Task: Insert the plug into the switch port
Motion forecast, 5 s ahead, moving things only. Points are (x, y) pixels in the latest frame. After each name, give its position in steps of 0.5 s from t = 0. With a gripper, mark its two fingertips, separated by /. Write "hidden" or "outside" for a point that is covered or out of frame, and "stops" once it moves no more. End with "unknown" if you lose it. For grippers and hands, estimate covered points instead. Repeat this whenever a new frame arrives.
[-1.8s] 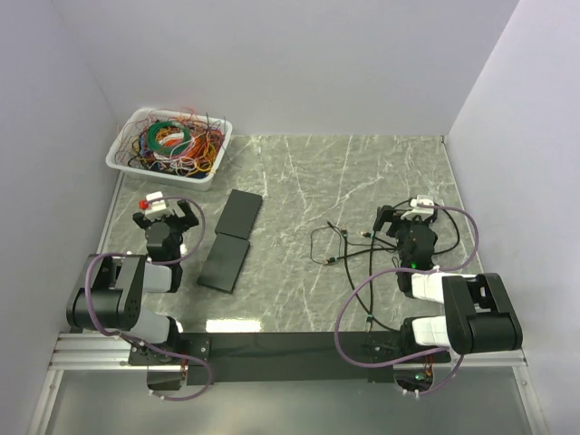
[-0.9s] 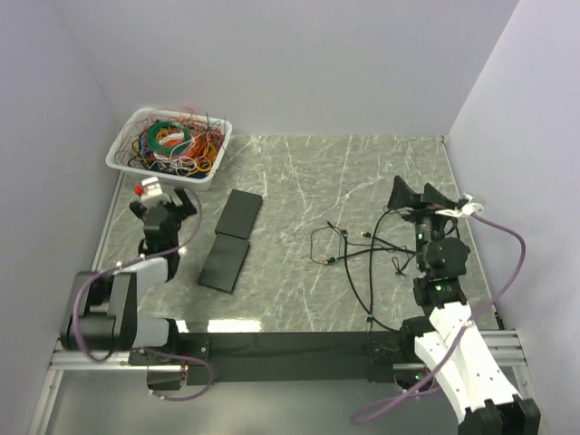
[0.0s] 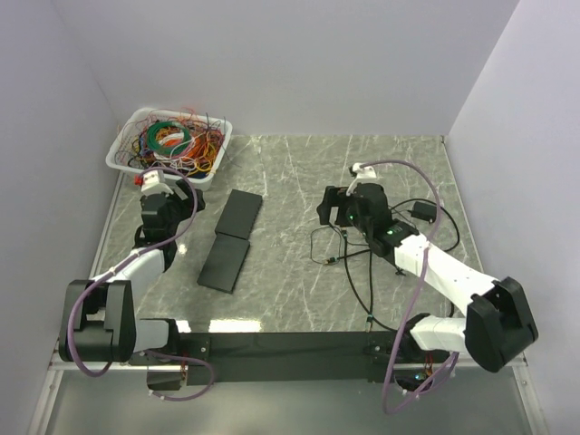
black network switch: (239, 214) (239, 214) (239, 214) (239, 214) (239, 214) (239, 214) (239, 214) (239, 214) (240, 214) (249, 216) (252, 216)
robot's left gripper: (177, 200)/(200, 190) (178, 199)/(202, 188) (174, 200)/(198, 189) (175, 202)/(197, 191) (176, 204)/(198, 193) (177, 206)/(199, 194) (180, 206)/(202, 195) (205, 190)/(226, 183) (226, 200)/(245, 194) (247, 199)/(265, 198) (248, 196)/(266, 197)
robot's right gripper: (318, 209)/(344, 207) (319, 213)/(346, 211) (323, 224)/(341, 223) (331, 229)/(341, 229) (330, 230)/(336, 230) (332, 229)/(332, 229) (324, 218)/(325, 218) (289, 220)/(289, 220) (290, 228)/(290, 228) (297, 234)/(297, 234) (291, 232)/(291, 232)

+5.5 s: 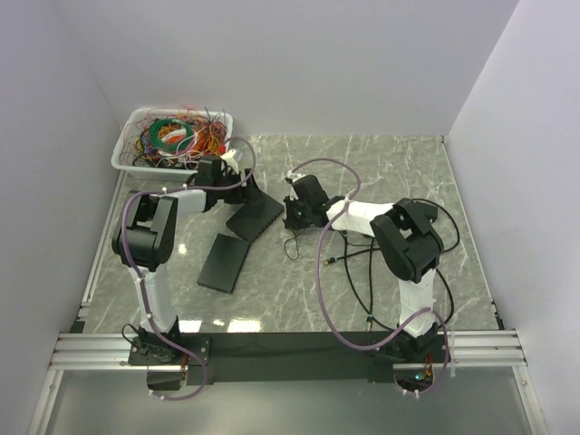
robot's left gripper: (246, 197)/(263, 197) (249, 199)/(264, 197) (249, 198)/(264, 196) (251, 197)/(266, 195) (255, 196)/(270, 195) (257, 195)/(273, 195) (257, 195)/(273, 195) (263, 194)/(279, 197) (267, 195)/(282, 197) (269, 195)/(284, 198) (275, 196)/(288, 201)

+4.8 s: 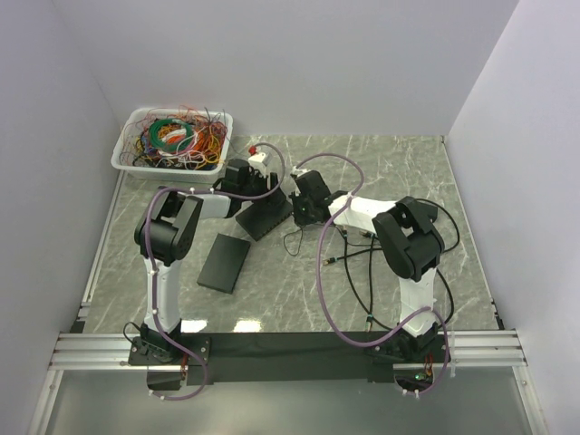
black network switch: (265, 216) (268, 216) (270, 217) (271, 215) (273, 212) (277, 219) stops
robot's left gripper: (273, 196)/(287, 200) (277, 197)/(290, 203) (278, 197)/(290, 203) (276, 195)/(289, 200) (271, 192)/(286, 197) (282, 199)/(298, 204) (264, 208)/(286, 210) (268, 224)/(290, 226) (282, 255)/(301, 258) (287, 258)/(306, 263) (288, 258)/(306, 263)
robot's right gripper: (296, 220)/(296, 220) (301, 218)/(301, 218) (303, 216)/(303, 216) (302, 211)/(302, 211) (301, 203)/(301, 203) (290, 191)/(306, 185) (322, 237)/(342, 234) (334, 232)/(358, 233) (326, 252)/(347, 253) (325, 259)/(345, 259) (308, 254)/(330, 246)

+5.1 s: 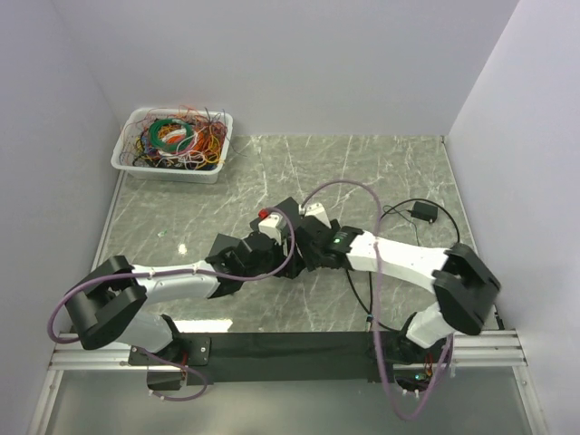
black ethernet cable: (397, 283) (397, 283) (397, 283) (397, 283) (397, 283) (397, 283) (397, 283) (397, 283) (393, 282) (383, 278) (364, 285)
robot's left gripper: (287, 259)/(306, 263) (281, 260)/(299, 264) (276, 250)/(295, 254) (273, 253)/(292, 256) (272, 254)/(290, 257) (272, 255)/(290, 258) (273, 256)/(291, 259) (273, 256)/(291, 259) (271, 257)/(290, 260) (269, 245)/(291, 250) (267, 235)/(282, 241)
robot's right gripper: (315, 260)/(336, 251) (322, 266)/(345, 256) (318, 259)/(340, 250) (319, 270)/(342, 262) (336, 260)/(357, 263) (335, 257)/(351, 261) (334, 238)/(350, 241) (343, 238)/(351, 239) (344, 233)/(346, 233) (326, 217)/(328, 217) (295, 248)/(295, 247)

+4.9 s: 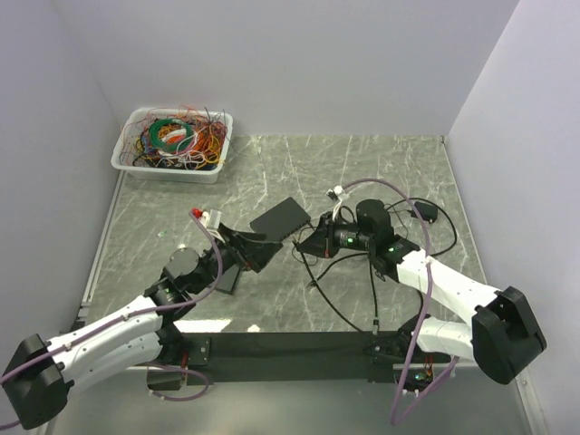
robot's left gripper: (266, 235)/(281, 243) (278, 243)/(288, 249) (274, 243)/(279, 254) (276, 246)/(279, 255) (278, 251)/(278, 251) (276, 242)/(276, 242) (277, 238)/(277, 238) (276, 239)/(276, 239) (276, 240)/(276, 240) (271, 240)/(277, 240) (236, 222)/(256, 215)
robot's right gripper: (297, 248)/(298, 247) (285, 258)/(286, 257) (284, 259)/(284, 258) (284, 261)/(284, 261) (282, 262)/(282, 261) (283, 255)/(296, 243) (282, 260)/(291, 252) (282, 254)/(289, 249) (280, 252)/(283, 249) (281, 251)/(283, 250) (298, 257)/(300, 256)

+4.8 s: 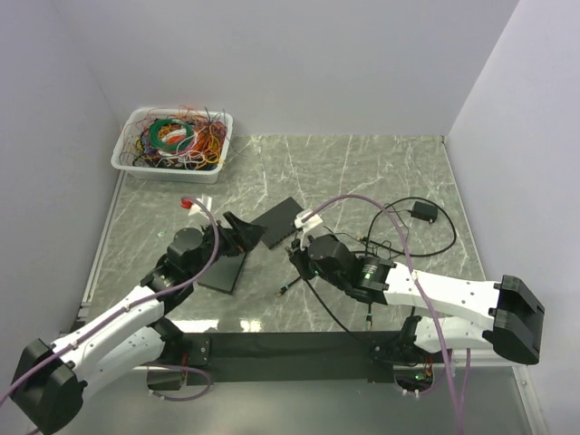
robot's left gripper: (248, 231)/(266, 226) (239, 214)/(256, 207) (253, 210)/(267, 206) (261, 212)/(273, 211) (263, 213)/(273, 213) (264, 213)/(275, 214) (265, 213)/(275, 214) (265, 212)/(276, 214) stops
robot's right gripper: (291, 257)/(293, 256) (297, 259)/(298, 258) (285, 257)/(286, 256) (287, 251)/(289, 250) (284, 249)/(285, 249) (285, 248)/(287, 247) (285, 246)/(287, 245) (285, 247)/(287, 246) (285, 244)/(287, 243) stops

